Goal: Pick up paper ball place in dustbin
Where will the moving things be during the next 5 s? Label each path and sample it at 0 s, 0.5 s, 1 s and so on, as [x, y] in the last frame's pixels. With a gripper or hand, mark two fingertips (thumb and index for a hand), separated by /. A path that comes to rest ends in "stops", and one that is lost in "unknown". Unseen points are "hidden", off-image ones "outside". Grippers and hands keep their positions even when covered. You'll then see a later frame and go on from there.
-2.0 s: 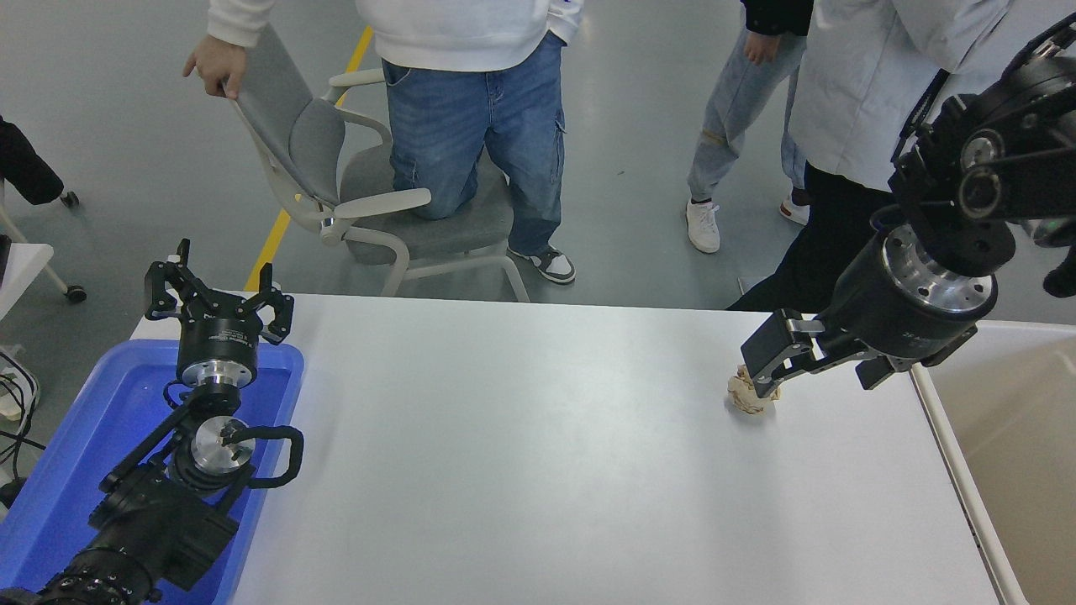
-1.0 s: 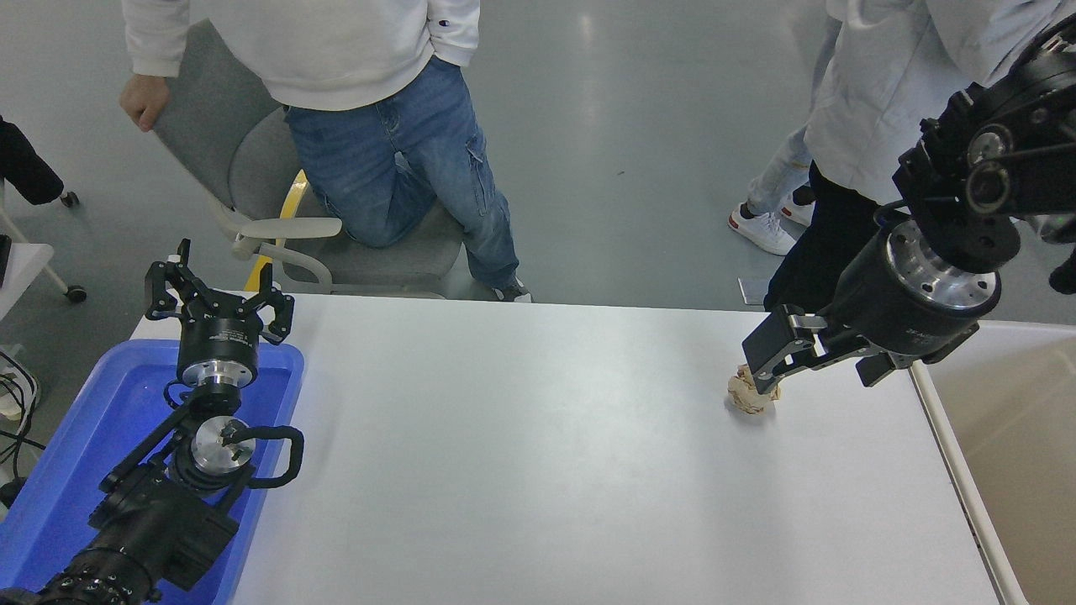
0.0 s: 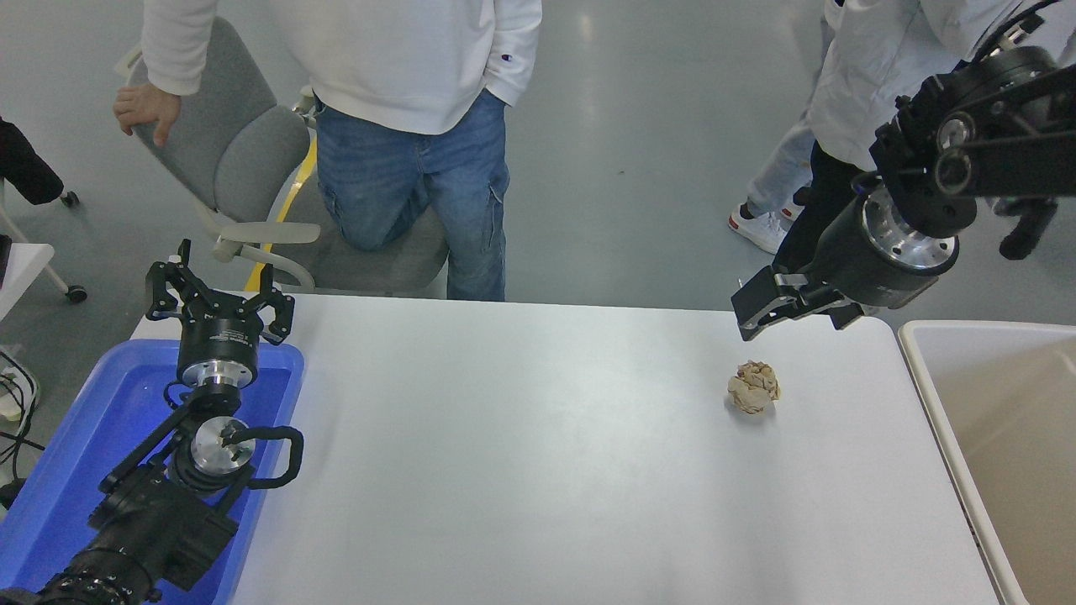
crumpled brown paper ball: [753, 388] [753, 388] [753, 388] [753, 388] [753, 388] [753, 388] [751, 391] [751, 393] [754, 392] [766, 377] [805, 319]
human hand: [160, 145]/[126, 133] [171, 138]/[131, 116] [180, 135]/[131, 116] [180, 131]/[131, 116] [180, 133]/[131, 116] [182, 131]/[131, 116] [180, 136]/[131, 116] stops
robot's right gripper: [748, 326]/[832, 316] [726, 297]/[796, 282] [728, 327]/[791, 314] [728, 360]/[788, 350] [725, 373]/[780, 365] [729, 379]/[774, 373] [745, 382]/[750, 381] [749, 391]/[749, 391] [751, 387]/[751, 387] [762, 370]/[762, 370] [804, 308]/[804, 308]

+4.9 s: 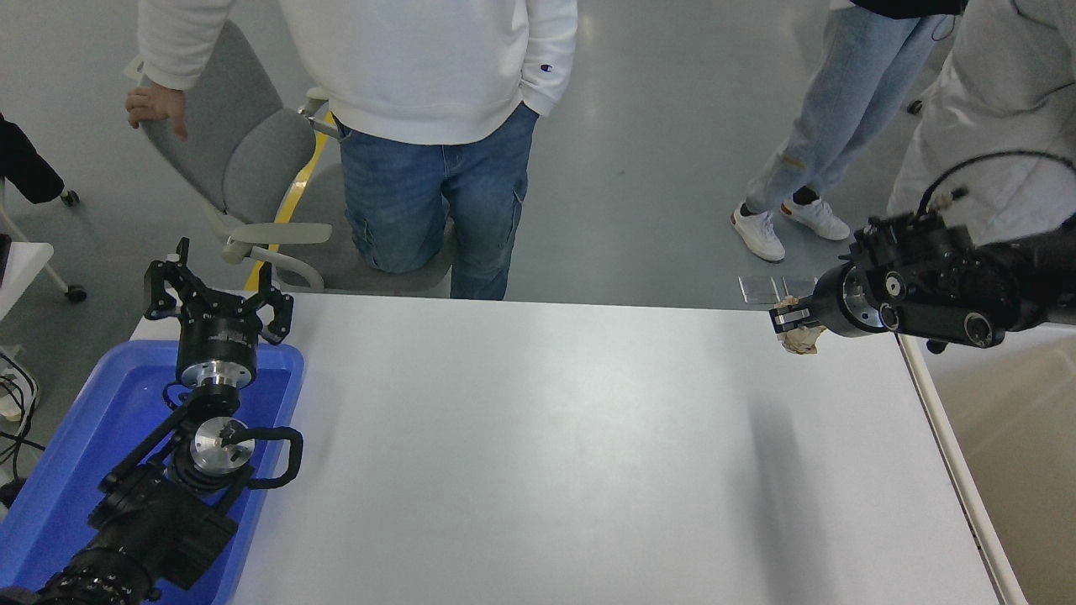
crumpled brown paper ball: [799, 326] [842, 282] [867, 248] [880, 226] [920, 188] [1016, 155] hidden hidden hidden [1073, 328] [1058, 370]
robot's right gripper: [797, 316]/[797, 316] [838, 266]/[838, 266] [860, 230]/[860, 230] [867, 209]/[867, 209] [918, 166]/[918, 166] [1009, 137]/[1009, 137] outside outside outside outside [1072, 370]/[1072, 370]

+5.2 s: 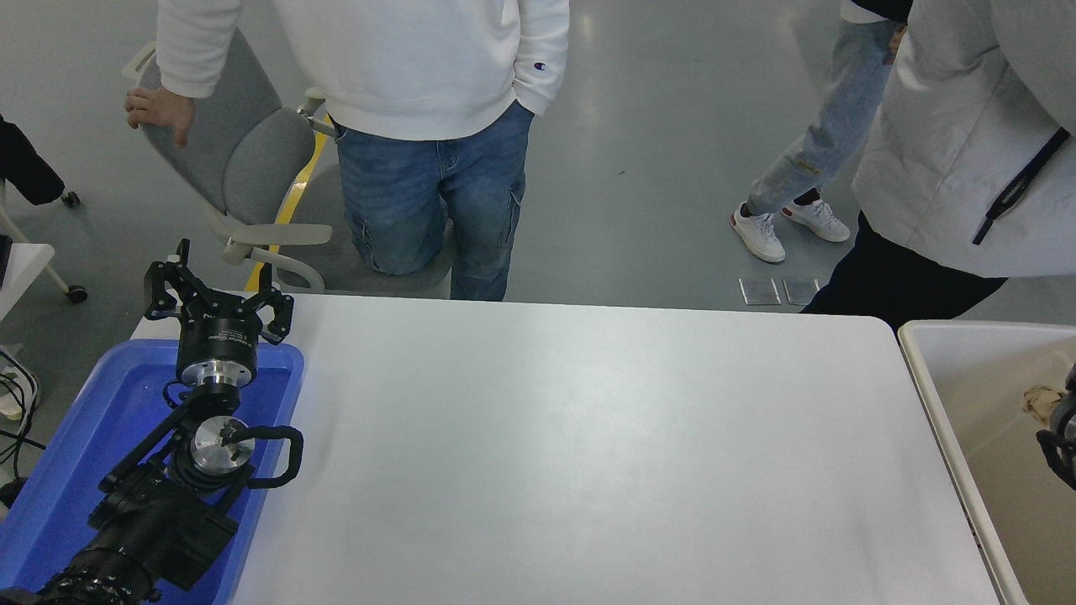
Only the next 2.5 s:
crumpled brown paper ball: [1046, 405] [1054, 435] hidden hidden hidden hidden
robot's right gripper: [1069, 406]/[1069, 406] outside outside/[1074, 484] [1043, 375]/[1019, 437] [957, 274]/[909, 327] [860, 224]/[805, 272]

